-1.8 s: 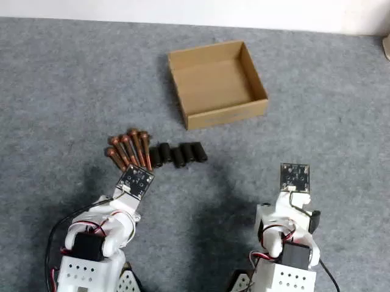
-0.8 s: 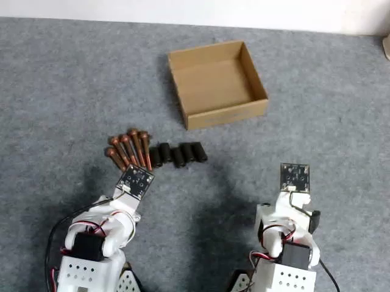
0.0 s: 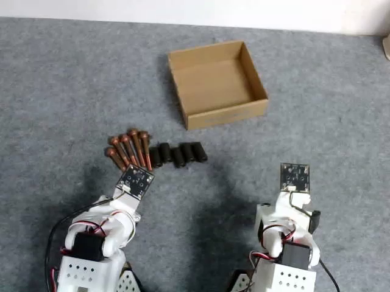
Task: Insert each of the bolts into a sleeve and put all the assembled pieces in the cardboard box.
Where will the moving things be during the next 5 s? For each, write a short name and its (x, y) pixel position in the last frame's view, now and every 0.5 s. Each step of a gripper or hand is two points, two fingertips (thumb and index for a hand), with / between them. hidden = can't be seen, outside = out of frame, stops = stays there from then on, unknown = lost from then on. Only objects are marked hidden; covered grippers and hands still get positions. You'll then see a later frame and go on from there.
left gripper: (123, 196)/(128, 198) (117, 189)/(126, 192) (76, 157)/(110, 156) (84, 136)/(116, 136) (94, 141)/(123, 141) (101, 150)/(128, 151) (105, 159)/(128, 158) (105, 166)/(120, 162) (105, 171)/(115, 164) stops
right gripper: (266, 204)/(317, 212) (262, 203)/(313, 209) (248, 198)/(297, 195) (244, 187)/(294, 182) (244, 185)/(294, 180) (243, 186)/(293, 181) (243, 187)/(293, 182) (243, 187)/(293, 182) (244, 189)/(294, 184) (248, 196)/(298, 188) (242, 190)/(290, 180)

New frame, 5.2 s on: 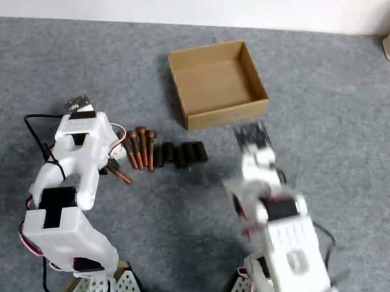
copper bolt: (115, 170) (115, 170) (115, 170) (115, 170) (115, 170) (115, 170) (115, 170) (115, 170) (115, 170) (115, 170) (115, 161)
left gripper: (105, 172)/(115, 165) (105, 172)/(115, 165) (105, 172)/(115, 165) (105, 172)/(115, 165) (105, 172)/(115, 165) (105, 172)/(115, 165) (105, 172)/(115, 165) (105, 172)/(115, 165) (105, 172)/(115, 165) (105, 172)/(115, 165) (106, 162)/(115, 156)
right gripper: (234, 181)/(280, 170) (190, 151)/(228, 138) (185, 150)/(222, 137) (189, 148)/(224, 136) (191, 148)/(225, 136) (197, 146)/(230, 136) (197, 151)/(228, 143) (193, 153)/(216, 147) (194, 152)/(208, 148) (198, 152)/(211, 148) (201, 154)/(215, 149)

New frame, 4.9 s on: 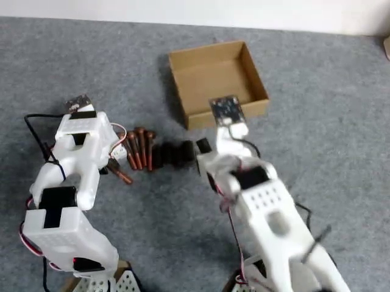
copper bolt: (115, 170) (115, 122) (122, 102) (138, 123) (154, 132) (161, 135) (159, 135) (159, 137) (162, 141) (165, 145) (174, 153)
black sleeve: (205, 147) (210, 147) (207, 148) (193, 150) (182, 160) stops
left gripper: (105, 172)/(115, 165) (107, 123)/(118, 119) (115, 102)/(127, 99) (131, 121)/(145, 117) (147, 130)/(160, 124) (155, 133)/(167, 128) (152, 133)/(165, 127) (152, 135)/(165, 129) (156, 138)/(167, 133) (159, 142)/(170, 136) (168, 149)/(179, 145)
right gripper: (200, 154)/(214, 149) (204, 154)/(218, 150) (201, 154)/(214, 151) (188, 155)/(201, 150) (176, 165)/(190, 159) (174, 167)/(189, 160) (173, 166)/(188, 158) (173, 165)/(188, 157) (174, 165)/(188, 157) (175, 165)/(189, 157) (177, 168)/(190, 158)

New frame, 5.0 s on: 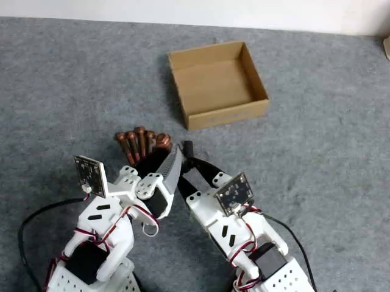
copper bolt: (174, 153) (182, 160) (183, 160) (197, 154) (195, 107) (207, 83) (233, 82) hidden (241, 92) (241, 92) hidden
black sleeve: (183, 162) (182, 161) (182, 161) (197, 154) (194, 106) (207, 83) (233, 82) hidden (241, 91) (241, 91) hidden
left gripper: (168, 149)/(179, 145) (161, 158)/(210, 164) (145, 156)/(180, 152) (117, 145)/(129, 142) (106, 140)/(111, 139) (104, 139)/(109, 138) (105, 139)/(110, 139) (105, 139)/(110, 139) (106, 137)/(111, 136) (109, 136)/(115, 135) (109, 139)/(114, 137)
right gripper: (177, 168)/(190, 158) (177, 165)/(190, 156) (176, 165)/(190, 156) (191, 158)/(204, 150) (189, 111)/(202, 105) (202, 88)/(214, 83) (228, 86)/(241, 82) (234, 92)/(248, 87) (237, 92)/(256, 87) (248, 85)/(275, 79) (228, 144)/(270, 128)
human hand: outside outside outside outside outside outside (266, 290)/(281, 277) (253, 289)/(273, 273) outside outside outside

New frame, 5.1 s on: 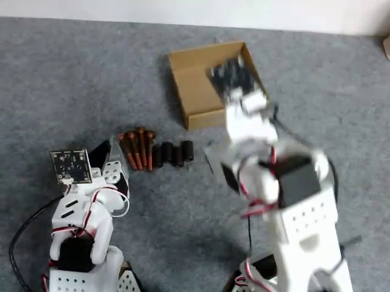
black sleeve: (188, 151) hidden hidden (188, 151) hidden hidden hidden hidden (197, 153) (197, 150) (204, 161)
black sleeve: (177, 156) (177, 156) hidden (177, 156) hidden hidden hidden hidden (190, 156) (189, 153) hidden
right gripper: (222, 159)/(268, 141) (182, 195)/(223, 167) (170, 171)/(210, 152) (182, 158)/(218, 148) (177, 157)/(207, 149) (182, 156)/(205, 150) (182, 155)/(196, 150) (184, 155)/(198, 150) (186, 152)/(202, 147) (187, 149)/(203, 144) (192, 160)/(208, 155)

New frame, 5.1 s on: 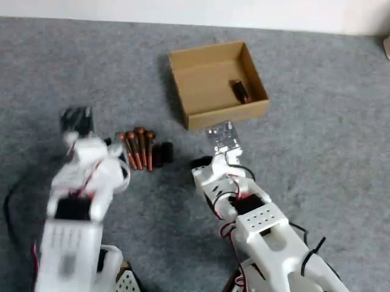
copper bolt: (127, 150) (127, 150) (127, 150) (126, 151) (125, 151) (127, 132) (161, 124) (167, 126) (173, 128) (178, 131) (181, 134)
black sleeve: (205, 164) (206, 164) (206, 164) (206, 164) (206, 163) (205, 159) (199, 159) stops
left gripper: (108, 139)/(121, 142) (107, 134)/(129, 134) (115, 150)/(133, 152) (118, 147)/(128, 148) (120, 145)/(128, 146) (122, 126)/(132, 127) (154, 125)/(170, 126) (159, 126)/(174, 124) (164, 127)/(178, 122) (168, 127)/(182, 122) (172, 128)/(185, 123)
right gripper: (193, 162)/(210, 158) (195, 161)/(210, 157) (195, 161)/(210, 157) (195, 161)/(210, 157) (196, 160)/(211, 155) (197, 153)/(210, 147) (190, 155)/(204, 147) stops

